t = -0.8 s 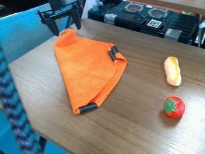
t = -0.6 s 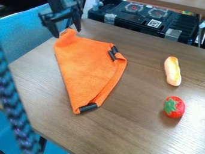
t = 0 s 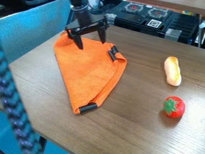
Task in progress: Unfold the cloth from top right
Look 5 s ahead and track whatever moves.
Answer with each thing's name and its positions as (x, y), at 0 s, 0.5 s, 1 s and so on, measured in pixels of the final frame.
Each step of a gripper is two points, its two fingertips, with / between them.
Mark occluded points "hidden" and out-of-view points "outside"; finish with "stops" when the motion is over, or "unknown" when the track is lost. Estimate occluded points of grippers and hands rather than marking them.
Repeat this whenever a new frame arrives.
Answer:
orange cloth with black tape: (87, 68) (87, 68) (87, 68) (87, 68) (87, 68) (87, 68) (87, 68) (87, 69) (86, 69) (86, 69) (82, 69)
black robot gripper: (82, 49)/(103, 43) (90, 49)/(111, 43) (94, 51)/(115, 46) (98, 54)/(117, 49) (102, 56)/(119, 53) (105, 58)/(116, 56) (109, 60)/(114, 59) (105, 55)/(108, 55) (97, 47)/(101, 45) (75, 50)/(78, 48) (46, 48)/(50, 47)

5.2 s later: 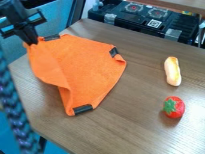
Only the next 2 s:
orange cloth with black tape: (77, 69) (68, 73) (65, 74) (64, 74) (63, 74)
black robot gripper: (31, 45)/(36, 44) (18, 56)/(22, 55) (12, 66)/(16, 66) (13, 62)/(29, 61) (14, 57)/(41, 56)

